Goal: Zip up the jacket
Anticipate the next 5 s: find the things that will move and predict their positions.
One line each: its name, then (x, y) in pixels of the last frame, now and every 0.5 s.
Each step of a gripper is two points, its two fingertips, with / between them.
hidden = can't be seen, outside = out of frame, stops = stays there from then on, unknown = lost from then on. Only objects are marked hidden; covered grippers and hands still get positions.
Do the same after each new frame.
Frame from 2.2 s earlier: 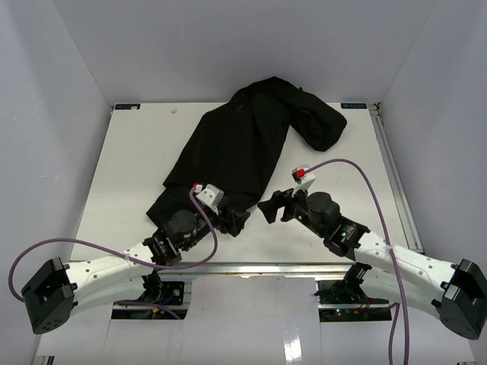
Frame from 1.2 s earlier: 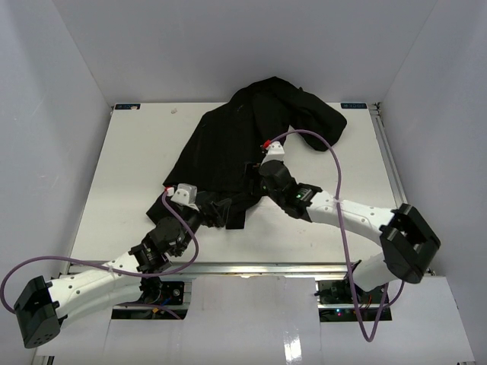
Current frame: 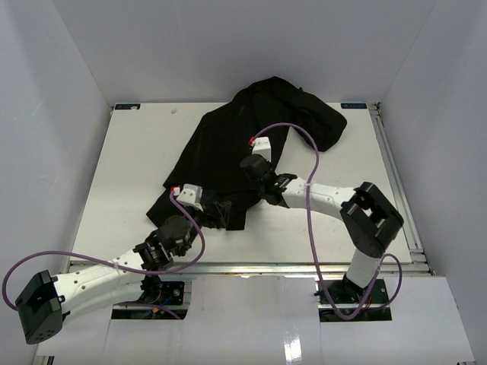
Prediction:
black jacket: (242, 149) (252, 160) (258, 167) stops
robot's right gripper: (257, 174)/(257, 174) (295, 191)/(295, 191) (291, 189)/(301, 189) (264, 187)/(275, 184) (255, 199)/(266, 194) (252, 202)/(263, 196) (259, 203)/(267, 199) (263, 201)/(263, 200) (259, 194)/(260, 193) (262, 196)/(264, 195) (264, 195)/(264, 195)

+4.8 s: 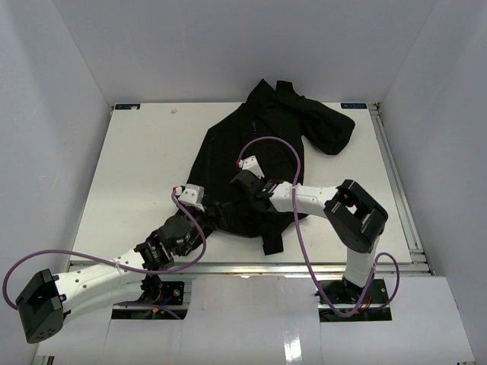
black jacket: (258, 167) (258, 167) (258, 173) (258, 178) (258, 181) (257, 182) (257, 183) stops
robot's left gripper: (207, 195)/(231, 202) (213, 196)/(236, 204) (229, 207)/(247, 216) (235, 220)/(249, 229) (239, 225)/(249, 231) (246, 230)/(251, 234) (247, 234)/(249, 235) (247, 234)/(249, 235) (247, 235)/(249, 237) (244, 233)/(247, 236) (235, 229)/(246, 237)
robot's right gripper: (264, 196)/(264, 196) (259, 190)/(259, 190) (252, 210)/(252, 210) (245, 213)/(245, 213) (240, 216)/(240, 216) (239, 215)/(239, 215) (238, 221)/(244, 216) (238, 225)/(244, 219) (236, 227)/(239, 224) stops

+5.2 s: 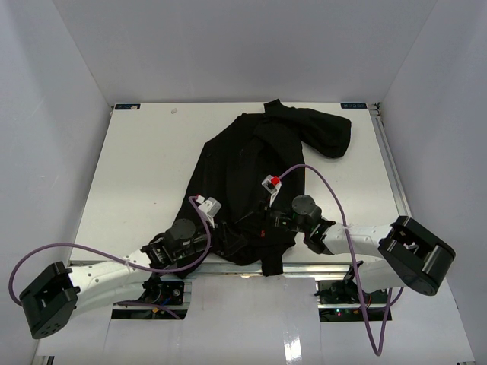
robot's left gripper: (238, 233)/(248, 241) (244, 236)/(244, 236) (242, 237)/(243, 237) (238, 233)/(245, 239) (240, 237)/(245, 242) (241, 240)/(246, 245) (228, 230)/(238, 234) (238, 211)/(254, 214) (242, 213)/(257, 215) (246, 209)/(258, 211) (248, 210)/(248, 210)
robot's right gripper: (235, 224)/(235, 224) (233, 226)/(234, 224) (234, 229)/(237, 225) (232, 227)/(232, 227) (232, 219)/(232, 219) (233, 216)/(233, 216) (253, 213)/(253, 213) (276, 212)/(276, 212) (281, 211)/(281, 211) stops

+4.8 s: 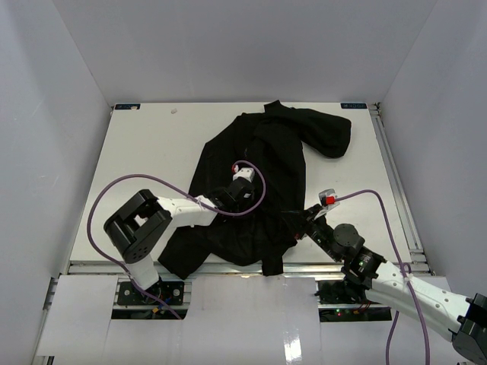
robot's left gripper: (251, 210)/(251, 210) (235, 210)/(235, 210) (232, 214)/(232, 214) (243, 214)/(243, 214) (241, 216)/(241, 216) (240, 220)/(240, 220) stops
robot's right gripper: (281, 212)/(281, 212) (280, 214)/(280, 214) (279, 216)/(279, 216) (268, 217)/(268, 217) (259, 214)/(259, 214) (255, 218)/(255, 218) (248, 222)/(248, 222) (243, 225)/(243, 225) (244, 222)/(244, 222) (244, 223)/(244, 222) (243, 226)/(243, 226)

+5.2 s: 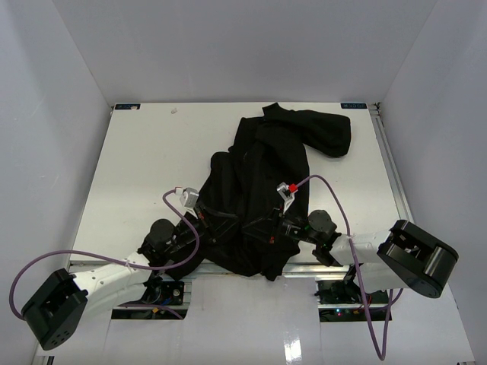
robot's left gripper: (239, 217)/(239, 217) (239, 217)/(239, 217) (236, 215)/(236, 215) (229, 212)/(229, 212) stops
robot's right gripper: (241, 229)/(241, 228) (240, 232)/(241, 230) (238, 230)/(238, 230) (238, 221)/(238, 221) (237, 215)/(237, 215) (237, 213)/(237, 213) (237, 212)/(237, 212) (236, 211)/(236, 211) (236, 209)/(236, 209) (241, 214)/(242, 210) (235, 218)/(236, 214)

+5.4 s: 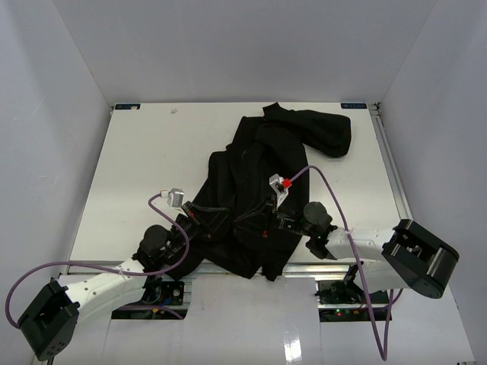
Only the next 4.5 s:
robot's left gripper: (230, 209)/(230, 209) (227, 208)/(227, 208) (207, 209)/(207, 209) (206, 207)/(206, 207) (207, 208)/(207, 208) (208, 208)/(208, 208) (208, 208)/(208, 208) (208, 208)/(208, 208) (210, 209)/(210, 209) (216, 208)/(216, 208)
robot's right gripper: (233, 222)/(233, 220) (230, 227)/(230, 226) (226, 234)/(231, 227) (204, 233)/(217, 226) (218, 242)/(232, 235) (221, 249)/(235, 242) (222, 250)/(231, 245) (226, 249)/(227, 249) (233, 242)/(233, 242) (239, 227)/(239, 227)

